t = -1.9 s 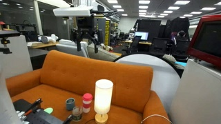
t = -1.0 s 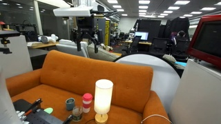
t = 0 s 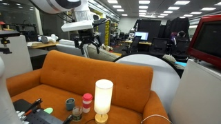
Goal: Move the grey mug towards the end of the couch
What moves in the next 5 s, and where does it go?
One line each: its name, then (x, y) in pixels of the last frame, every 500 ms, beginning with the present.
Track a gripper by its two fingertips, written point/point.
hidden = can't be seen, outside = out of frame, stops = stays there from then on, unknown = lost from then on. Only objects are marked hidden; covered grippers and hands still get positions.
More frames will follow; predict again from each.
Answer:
gripper: (98, 53)/(85, 54) (93, 57)/(80, 58) (77, 68)/(64, 70) (76, 69)/(63, 70) (75, 69)/(62, 70) (72, 71)/(59, 71) (75, 74)/(64, 74) (76, 72)/(65, 72) (75, 78)/(64, 79) (75, 87)/(65, 87) (75, 86)/(65, 87)

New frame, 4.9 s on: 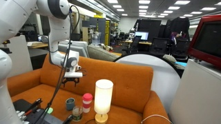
gripper: (75, 86)/(65, 87) (75, 86)/(66, 87) (75, 90)/(66, 91) (78, 94)/(69, 95) (79, 98)/(70, 98) (79, 99)/(70, 99) (79, 99)/(70, 99) (78, 103)/(70, 103) (77, 102)/(73, 102) (75, 103)/(74, 103) (74, 103)/(73, 103)

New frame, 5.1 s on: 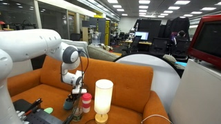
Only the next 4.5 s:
grey mug: (68, 104) (67, 105) (66, 108) (64, 109) (61, 111) (59, 112) (58, 113) stops
gripper: (73, 103)/(72, 103) (72, 103)/(71, 103) (70, 105)/(70, 105) (66, 108)/(66, 108) (63, 110)/(63, 110) (61, 109)/(61, 110) (60, 110)/(60, 111) (61, 104)/(60, 108) (60, 98)/(60, 102) unknown

